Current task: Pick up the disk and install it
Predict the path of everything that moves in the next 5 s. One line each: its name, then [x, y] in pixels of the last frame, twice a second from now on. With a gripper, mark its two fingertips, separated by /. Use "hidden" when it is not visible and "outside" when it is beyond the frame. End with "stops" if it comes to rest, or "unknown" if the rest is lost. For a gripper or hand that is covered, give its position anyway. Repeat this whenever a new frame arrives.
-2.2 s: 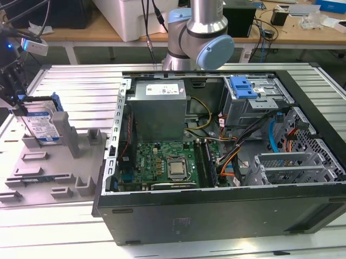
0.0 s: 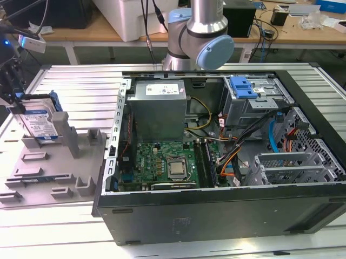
hard disk in blue caddy: [38, 119] [36, 116] [35, 113] [34, 111] [32, 108] [31, 105] [29, 102] [26, 98] [24, 94] [22, 91] [19, 86]
gripper: [22, 107]/[18, 114] [21, 105]/[16, 112] [19, 102]/[14, 109] [18, 100]/[13, 107] [16, 96]/[11, 103] [14, 93]/[9, 100] [12, 90]/[6, 97] [8, 84]/[3, 91] [6, 81]/[1, 88] [4, 78]/outside [1, 73]/outside

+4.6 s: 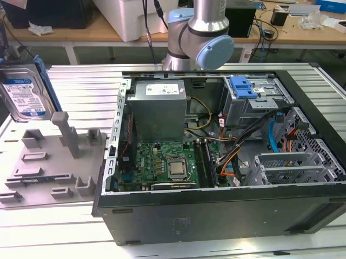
hard disk in blue caddy: [22, 90] [19, 85] [16, 80] [14, 75] [12, 69] [10, 64] [10, 63] [10, 63] [10, 63] [12, 63] [16, 63]
gripper: [4, 77]/outside [1, 72]/outside outside outside outside outside outside outside outside outside outside

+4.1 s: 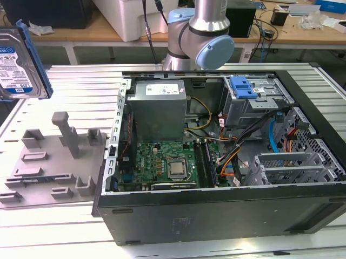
hard disk in blue caddy: [10, 63] [13, 63] [16, 63] [20, 64] [23, 64] [26, 64] [30, 65] [38, 65] [48, 65] [59, 64] [66, 64]
gripper: outside outside outside outside [2, 47]/outside [4, 48]/outside [10, 48]/[4, 54] [19, 48]/[12, 54] [29, 47]/[23, 53] [37, 46]/[31, 53] [45, 45]/[39, 52]

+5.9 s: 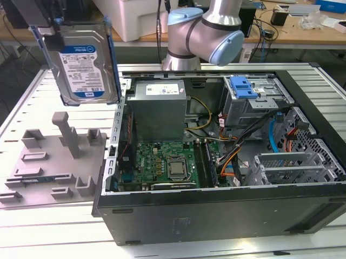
hard disk in blue caddy: [82, 63] [91, 64] [102, 66] [119, 71] [136, 75] [153, 80] [170, 84] [193, 89] [214, 93] [232, 96] [236, 97]
gripper: [61, 43]/[56, 50] [70, 44]/[66, 51] [81, 46]/[78, 53] [95, 49]/[92, 57] [107, 52]/[105, 60] [125, 56]/[124, 64] [151, 61]/[151, 70] [171, 65]/[173, 74] [192, 68]/[195, 78] [211, 71]/[216, 82] [215, 71]/[220, 82]

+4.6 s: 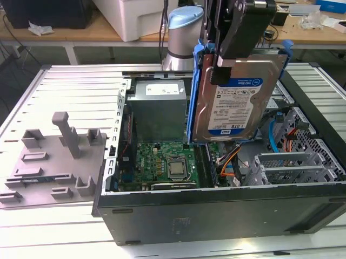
hard disk in blue caddy: [236, 97] [237, 97] [238, 97] [238, 97] [248, 97] [261, 98] [276, 98] [288, 99] [299, 100] [310, 100] [322, 101]
gripper: [213, 71]/[218, 82] [215, 71]/[220, 82] [215, 71]/[220, 82] [216, 71]/[222, 82] [225, 72]/[231, 82] [238, 72]/[245, 83] [255, 72]/[264, 83] [270, 73]/[279, 84] [282, 73]/[292, 84] [295, 74]/[306, 85] [308, 75]/[320, 86]

